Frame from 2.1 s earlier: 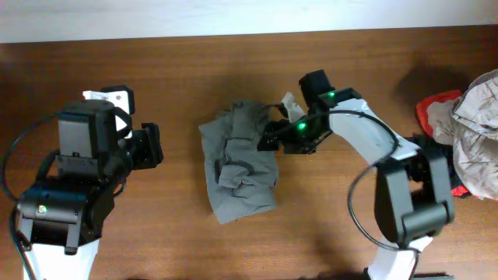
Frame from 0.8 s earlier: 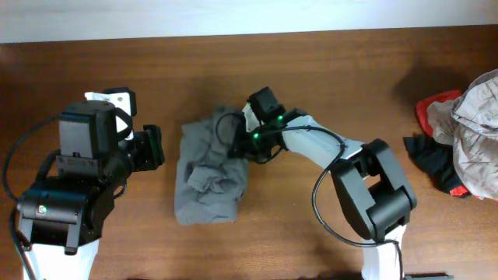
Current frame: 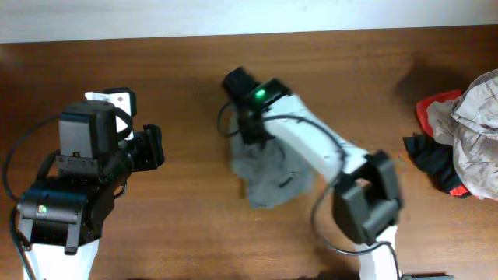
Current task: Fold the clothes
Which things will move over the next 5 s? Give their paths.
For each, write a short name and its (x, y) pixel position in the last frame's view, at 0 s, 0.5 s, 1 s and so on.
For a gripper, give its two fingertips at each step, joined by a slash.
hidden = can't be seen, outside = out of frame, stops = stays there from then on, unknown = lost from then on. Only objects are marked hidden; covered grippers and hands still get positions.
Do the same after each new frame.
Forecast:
grey shorts: (269, 158) (263, 167) (268, 165) (271, 163) (272, 163) (272, 165) (273, 164) (333, 124) (336, 117) (287, 143) (286, 143)
robot's left gripper: (127, 135)/(158, 132) (127, 135)/(158, 132) (127, 134)/(158, 131) (162, 129)/(177, 128) (201, 145)/(207, 144) (178, 120)/(194, 119) (178, 123)/(194, 121) (178, 123)/(194, 121) (179, 124)/(194, 122) (149, 101)/(169, 101) (163, 104)/(188, 122)
robot's right gripper: (263, 132)/(264, 132) (247, 151)/(248, 151) (286, 124)/(287, 123) (296, 134)/(298, 134) (292, 186)/(293, 186) (298, 150)/(316, 151) (312, 146)/(312, 145) (351, 128)/(351, 128) (341, 96)/(341, 96) (237, 158)/(258, 148) (241, 160)/(266, 148)

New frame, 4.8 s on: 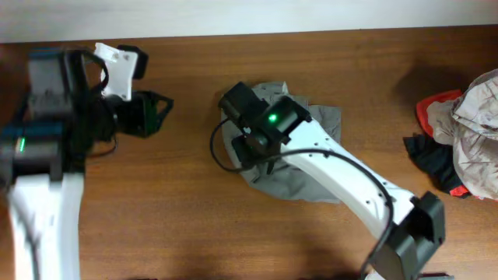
grey shorts: (286, 143) (286, 143) (286, 143) (284, 142) (282, 142) (274, 147) (266, 152) (262, 154) (259, 153) (252, 156) (246, 159)
robot's left gripper: (152, 98)/(171, 102) (211, 119)/(231, 145) (265, 122)/(279, 145) (241, 112)/(259, 130) (200, 94)/(224, 109) (170, 91)/(201, 105) (158, 91)/(191, 103) (157, 91)/(190, 102) stops
robot's right gripper: (245, 156)/(268, 146) (259, 149)/(295, 141) (314, 121)/(354, 128) (285, 151)/(309, 158) (264, 117)/(265, 117) (173, 184)/(180, 172) (194, 179)/(206, 161) (264, 119)/(271, 118) (234, 127)/(234, 127) (167, 179)/(168, 177) (262, 117)/(263, 117)

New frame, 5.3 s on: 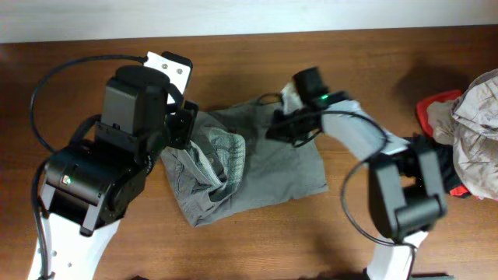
grey shorts: (243, 162) (232, 166) (222, 170) (213, 173) (210, 173) (251, 157) (266, 153) (273, 152) (274, 152) (262, 154) (250, 156)
robot's left gripper: (154, 93)/(188, 104) (136, 96)/(173, 106) (129, 99)/(168, 109) (124, 113)/(163, 110) (126, 123)/(147, 114) (127, 129)/(149, 120) (145, 119)/(174, 110) (187, 128)/(208, 121) (207, 128)/(207, 128) (191, 130)/(191, 130) (171, 133)/(175, 132)
robot's right gripper: (265, 138)/(266, 138) (168, 181)/(168, 181) (167, 196)/(168, 196) (274, 137)/(286, 138) (257, 136)/(262, 135) (278, 140)/(279, 140) (299, 134)/(312, 141) (302, 113)/(323, 118) (314, 123)/(336, 127) (319, 114)/(342, 118) (323, 124)/(348, 129)

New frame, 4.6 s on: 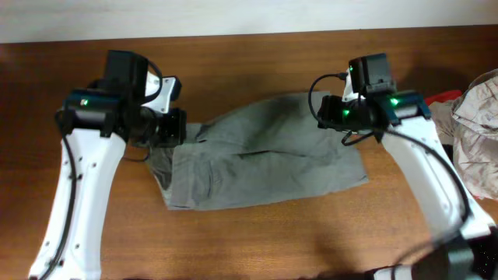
grey shorts: (259, 154) (247, 156) (243, 157) (243, 157) (243, 157) (240, 160) (235, 164) (235, 164) (235, 164) (232, 149) (229, 135)
robot's left gripper: (185, 135)/(185, 135) (168, 131)/(176, 131) (154, 129)/(173, 129) (155, 138)/(177, 136) (148, 132)/(173, 127) (167, 151)/(167, 151) (143, 149)/(159, 143) (136, 162)/(157, 154) (135, 197)/(155, 182) (167, 149)/(167, 149) (144, 95)/(158, 89)
robot's right gripper: (320, 115)/(343, 120) (318, 126)/(343, 131) (312, 130)/(336, 133) (313, 128)/(331, 130) (309, 125)/(333, 128) (309, 125)/(333, 128) (311, 127)/(334, 131) (309, 140)/(332, 148) (309, 142)/(333, 150) (314, 141)/(338, 149) (332, 118)/(357, 127)

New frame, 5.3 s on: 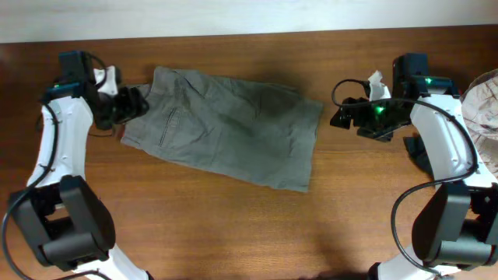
grey shorts: (227, 126) (227, 126) (234, 128) (250, 133) (263, 138) (266, 139) (266, 141) (266, 140) (267, 140) (261, 137) (232, 121)
robot's left gripper: (128, 116)/(151, 106) (127, 133)/(149, 117) (156, 113)/(156, 112) (164, 89)/(165, 89) (256, 99)/(257, 100) (284, 147)/(303, 169) (268, 108)/(272, 110) (300, 190)/(300, 190) (256, 108)/(279, 118) (219, 116)/(244, 114) (247, 135)/(257, 136)
robot's right gripper: (332, 123)/(357, 132) (332, 128)/(357, 138) (332, 130)/(357, 139) (332, 131)/(357, 140) (373, 112)/(393, 133) (372, 114)/(391, 135) (371, 116)/(391, 136) (371, 116)/(391, 136) (370, 119)/(390, 138) stops

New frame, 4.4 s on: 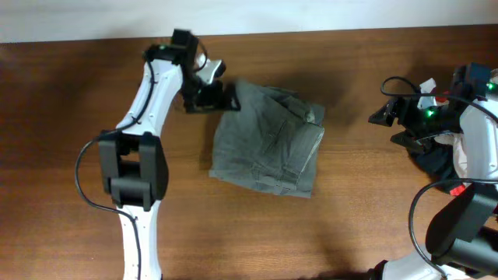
grey shorts: (267, 140) (238, 124) (209, 108) (174, 99) (120, 119) (92, 132) (92, 135) (89, 138) stops
robot's left gripper: (215, 111)/(242, 109) (236, 131)/(255, 132) (247, 118)/(247, 118) (141, 99)/(141, 98) (80, 133)/(80, 132) (68, 169)/(73, 154) (19, 149)/(32, 116) (92, 99)/(92, 99) (123, 128)/(123, 128) (92, 119)/(95, 117) (108, 162)/(114, 159)
robot's right gripper: (370, 120)/(390, 138) (370, 121)/(390, 139) (369, 123)/(389, 142) (369, 123)/(389, 142) (369, 124)/(389, 143) (369, 124)/(389, 143) (369, 124)/(389, 143) (369, 125)/(389, 143) (368, 127)/(388, 146) stops

